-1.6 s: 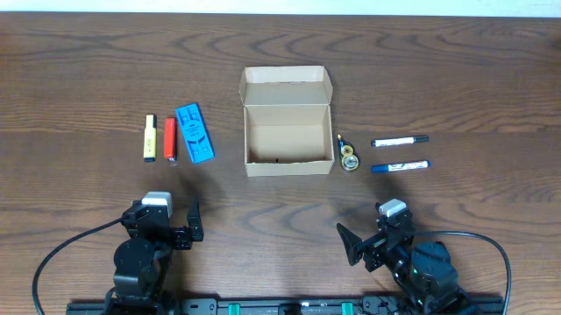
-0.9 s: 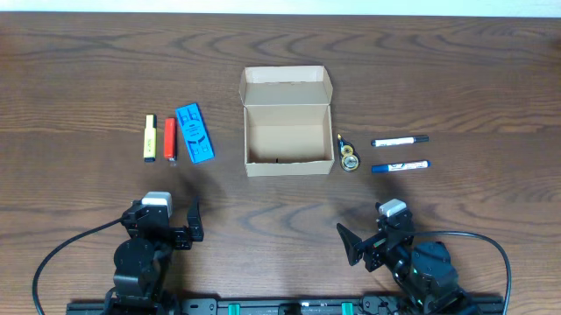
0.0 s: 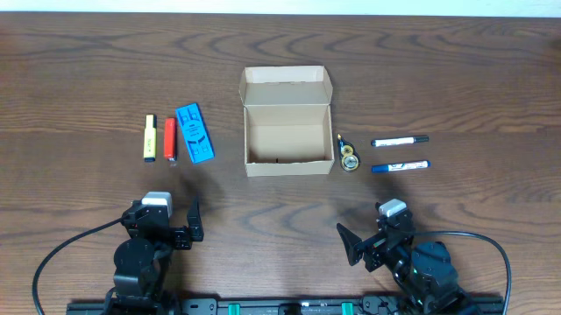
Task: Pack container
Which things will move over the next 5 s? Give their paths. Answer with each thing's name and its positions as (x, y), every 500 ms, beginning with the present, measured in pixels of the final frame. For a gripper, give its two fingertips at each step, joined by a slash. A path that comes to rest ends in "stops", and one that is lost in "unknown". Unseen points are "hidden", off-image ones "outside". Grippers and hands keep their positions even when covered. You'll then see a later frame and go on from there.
blue rectangular eraser: (195, 133) (195, 133) (195, 133) (195, 133) (195, 133) (195, 133) (195, 133) (195, 133) (196, 132) (199, 118) (201, 105)
robot's left gripper: (153, 195)/(196, 197) (153, 195)/(196, 197) (153, 194)/(196, 196) (169, 192)/(210, 196) (162, 148)/(205, 146) (178, 130)/(217, 126) (183, 138)/(220, 131) (182, 141)/(220, 132) (181, 143)/(216, 133) (186, 144)/(211, 137) (189, 141)/(207, 137)

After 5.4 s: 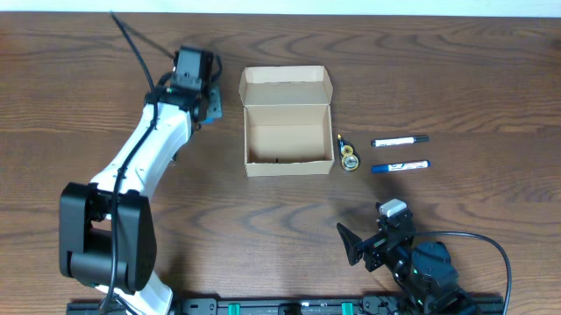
blue rectangular eraser: (202, 94) (255, 115) (295, 136) (288, 148) (283, 150) stops
robot's left gripper: (190, 98)/(210, 98) (266, 102)/(281, 119) (281, 125)/(286, 145) (276, 135)/(278, 154) (274, 134)/(277, 159) (279, 113)/(287, 141) (212, 72)/(238, 93) (158, 90)/(188, 95) (164, 128)/(193, 128) (162, 136)/(192, 133) (166, 141)/(193, 138)

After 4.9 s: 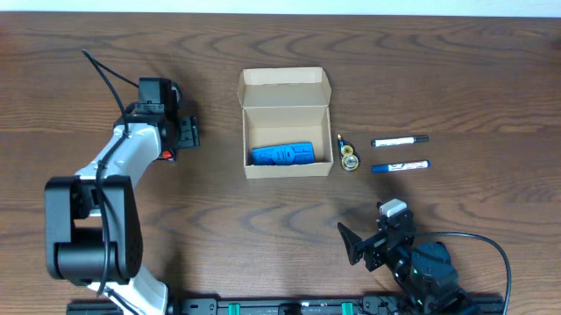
red stapler: (170, 140) (175, 140) (177, 140) hidden (287, 136) (282, 134) (277, 131) (275, 133) (271, 138) stops
robot's left gripper: (164, 138)/(193, 134) (173, 142)/(185, 140) (175, 142)/(180, 141) (230, 72)/(235, 75) (290, 128)/(291, 133) (276, 133)/(276, 138) (275, 128)/(276, 133) (272, 124)/(274, 136) (270, 120)/(276, 142) (213, 64)/(235, 82) (137, 108)/(166, 109)

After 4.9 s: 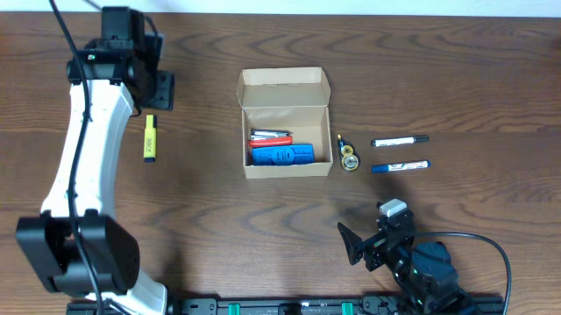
yellow highlighter: (150, 138) (150, 138) (150, 138) (156, 138) (174, 119) (215, 91) (292, 116) (311, 129) (316, 138) (317, 144) (317, 144)
robot's left gripper: (138, 95)/(168, 98) (148, 135)/(182, 133) (142, 135)/(179, 131) (153, 137)/(171, 135) (165, 137)/(168, 136) (213, 75)/(217, 75) (300, 112)/(304, 112) (308, 123)/(312, 122) (318, 129)/(322, 128) (314, 131)/(329, 128) (274, 129)/(295, 131)

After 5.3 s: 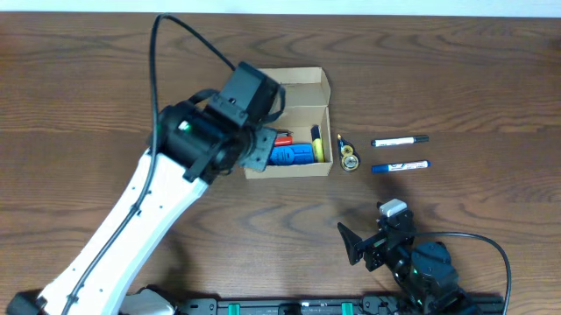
correction tape dispenser: (348, 155) (348, 155) (348, 155) (348, 155) (348, 155) (348, 155) (348, 155) (348, 155) (348, 155) (349, 157) (354, 135)
robot's left gripper: (241, 137)/(263, 145) (212, 161)/(238, 179) (204, 156)/(246, 186) stops
robot's right gripper: (340, 225)/(377, 206) (340, 225)/(377, 206) (343, 221)/(382, 204) (334, 226)/(367, 211) (333, 210)/(367, 199) (324, 167)/(362, 155) (347, 149)/(384, 142) (339, 156)/(371, 146) (335, 160)/(361, 150) (341, 154)/(354, 150) (347, 131)/(360, 127)

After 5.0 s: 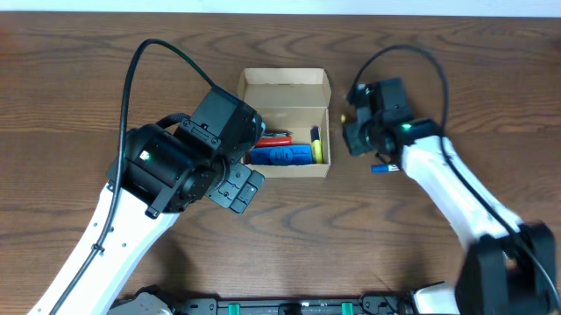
correction tape dispenser: (354, 135) (289, 125) hidden hidden (271, 156) stops
white marker with blue cap: (401, 166) (401, 166) (401, 166) (401, 166) (401, 166) (401, 166) (401, 166) (401, 166) (400, 165) (400, 162) (398, 154)
robot's right gripper: (347, 131)/(360, 127) (279, 119)/(291, 110) (265, 145)/(273, 135) (262, 147)/(269, 136) (257, 157)/(274, 130) (335, 125)/(369, 110) (405, 143)/(436, 159) (387, 162)/(406, 187) (386, 167)/(401, 191) (394, 167)/(406, 190) (395, 174)/(402, 188)

